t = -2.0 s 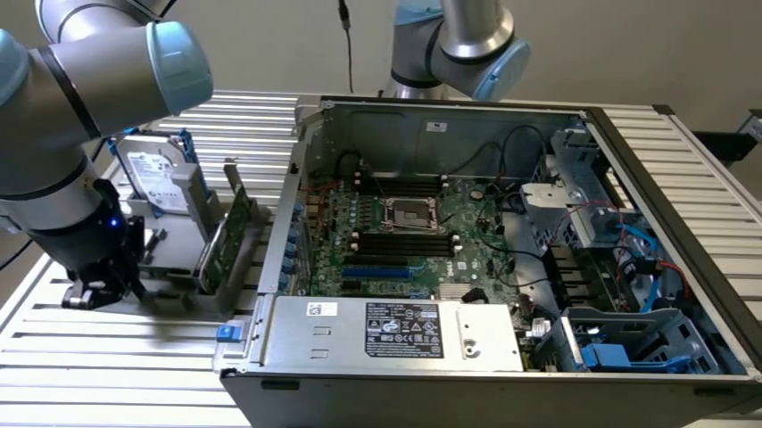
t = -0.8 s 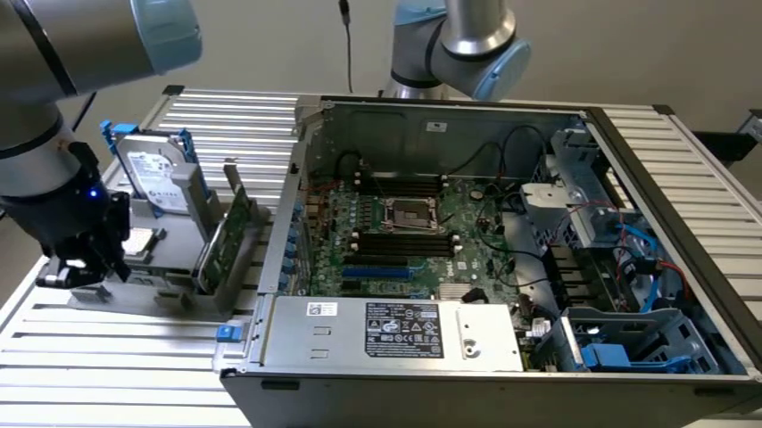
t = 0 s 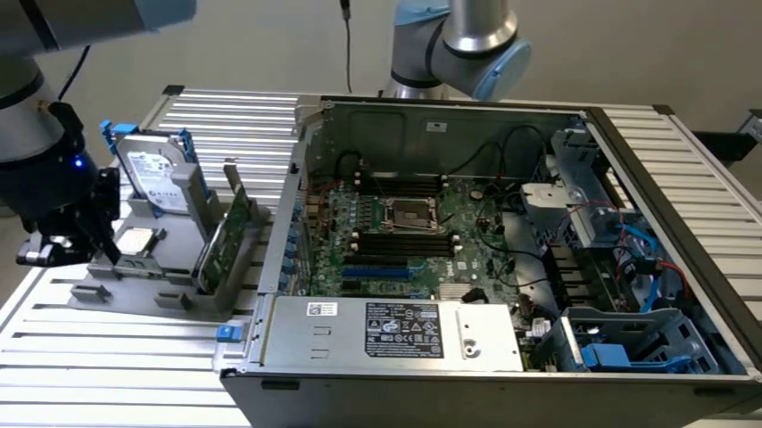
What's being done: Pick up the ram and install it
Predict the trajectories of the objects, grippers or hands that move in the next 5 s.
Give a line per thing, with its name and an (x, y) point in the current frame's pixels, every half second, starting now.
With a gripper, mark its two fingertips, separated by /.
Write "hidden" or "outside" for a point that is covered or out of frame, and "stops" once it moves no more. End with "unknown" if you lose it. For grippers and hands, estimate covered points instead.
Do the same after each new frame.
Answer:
green RAM stick: (101, 260) (109, 248) (120, 235) (132, 221) (145, 206) (160, 190) (178, 176) (197, 162) (215, 149) (239, 147) (265, 147)
gripper: (110, 258)/(108, 261) (117, 246)/(115, 249) (128, 233)/(127, 236) (142, 219)/(140, 222) (157, 204)/(155, 206) (172, 187)/(171, 190) (190, 171)/(189, 174) (210, 157)/(208, 160) (231, 146)/(230, 149) (256, 144)/(254, 147) (281, 145)/(280, 148)

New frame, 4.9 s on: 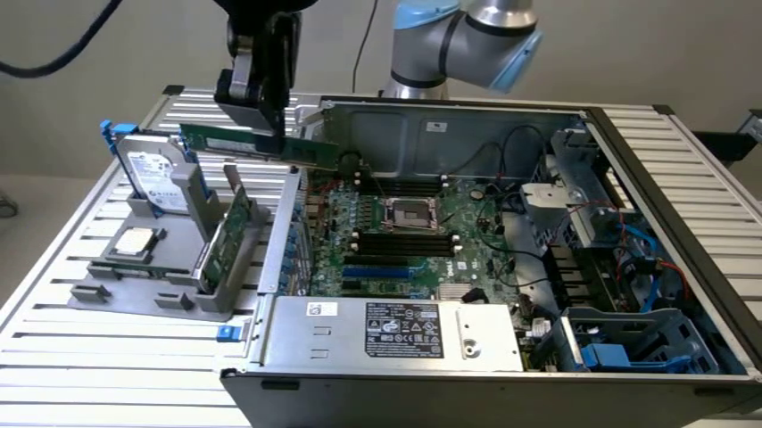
green RAM stick: (260, 146) (287, 149) (313, 152) (338, 157) (355, 164) (372, 168) (388, 172) (401, 176) (407, 178) (411, 179) (419, 175)
gripper: (276, 145)/(275, 148) (302, 148)/(301, 151) (328, 152)/(328, 154) (352, 157)/(352, 159) (368, 164)/(368, 166) (385, 168)/(385, 171) (401, 172)/(401, 175) (413, 176)/(414, 179) (417, 179)/(417, 181) (421, 178)/(422, 181) (432, 175)/(432, 177)

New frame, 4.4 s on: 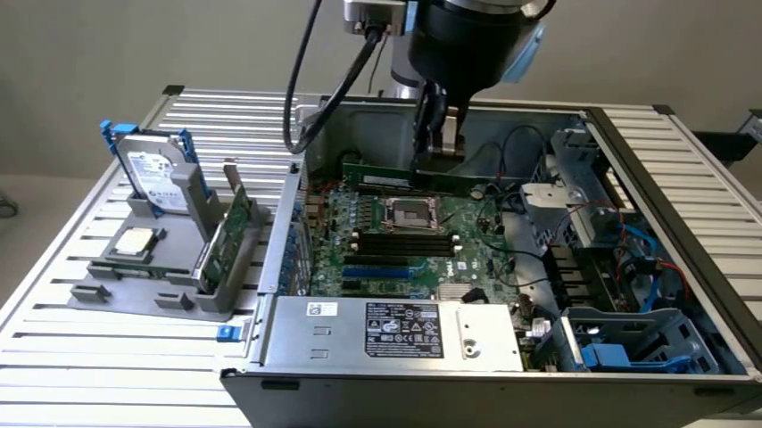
green RAM stick: (410, 180) (417, 176) (425, 173) (431, 170) (431, 170) (429, 170) (424, 171) (419, 174) stops
gripper: (419, 179)/(420, 182) (430, 176)/(431, 178) (436, 172)/(437, 174) (440, 168)/(440, 170) (439, 166)/(439, 168) (437, 167)/(437, 169) (431, 167)/(431, 169) (427, 171)/(428, 173) stops

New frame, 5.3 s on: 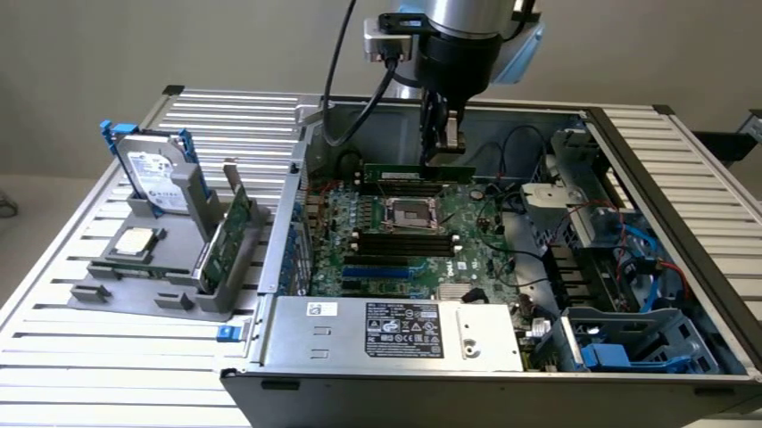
green RAM stick: (418, 175) (418, 176) (418, 178) (417, 184) (415, 190) (413, 197) (412, 203) (411, 209) (410, 214) (409, 219) (408, 225)
gripper: (427, 172)/(427, 174) (427, 172)/(427, 174) (426, 176)/(426, 178) (425, 182)/(425, 184) (423, 189)/(423, 191) (421, 195)/(421, 197) (419, 201)/(420, 203) (418, 206)/(418, 209) (417, 212)/(418, 214) (417, 217)/(417, 219) (416, 222)/(416, 224)

